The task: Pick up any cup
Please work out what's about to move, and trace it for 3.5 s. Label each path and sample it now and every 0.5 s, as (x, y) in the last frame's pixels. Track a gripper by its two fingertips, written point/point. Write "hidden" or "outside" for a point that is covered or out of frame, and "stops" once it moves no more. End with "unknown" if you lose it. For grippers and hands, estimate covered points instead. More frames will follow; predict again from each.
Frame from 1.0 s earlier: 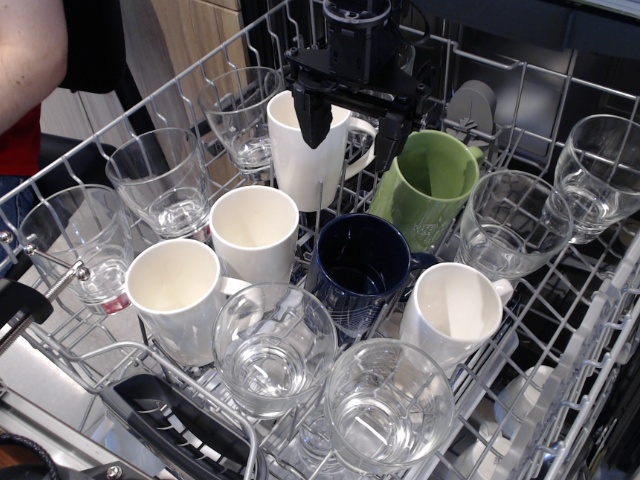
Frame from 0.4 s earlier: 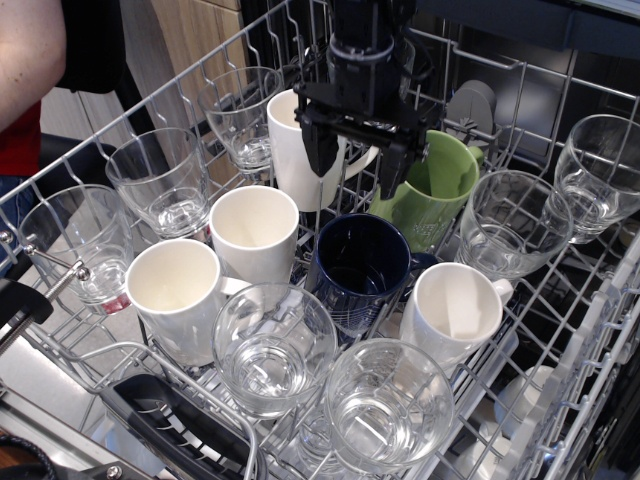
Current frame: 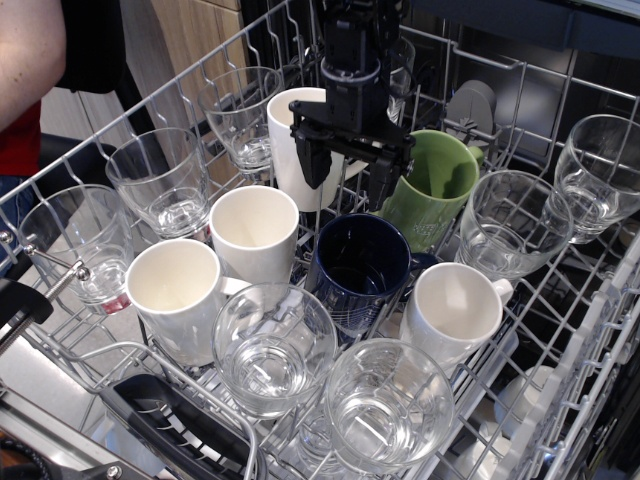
navy blue mug: (360, 277) (360, 277) (360, 277) (360, 277) (360, 275) (361, 260) (362, 219) (379, 192)
black robot gripper: (314, 188)/(374, 209) (316, 202)/(369, 223) (311, 222)/(361, 244) (310, 239)/(346, 254) (309, 250)/(329, 257) (308, 236)/(329, 242) (305, 186)/(326, 191) (316, 161)/(337, 164)

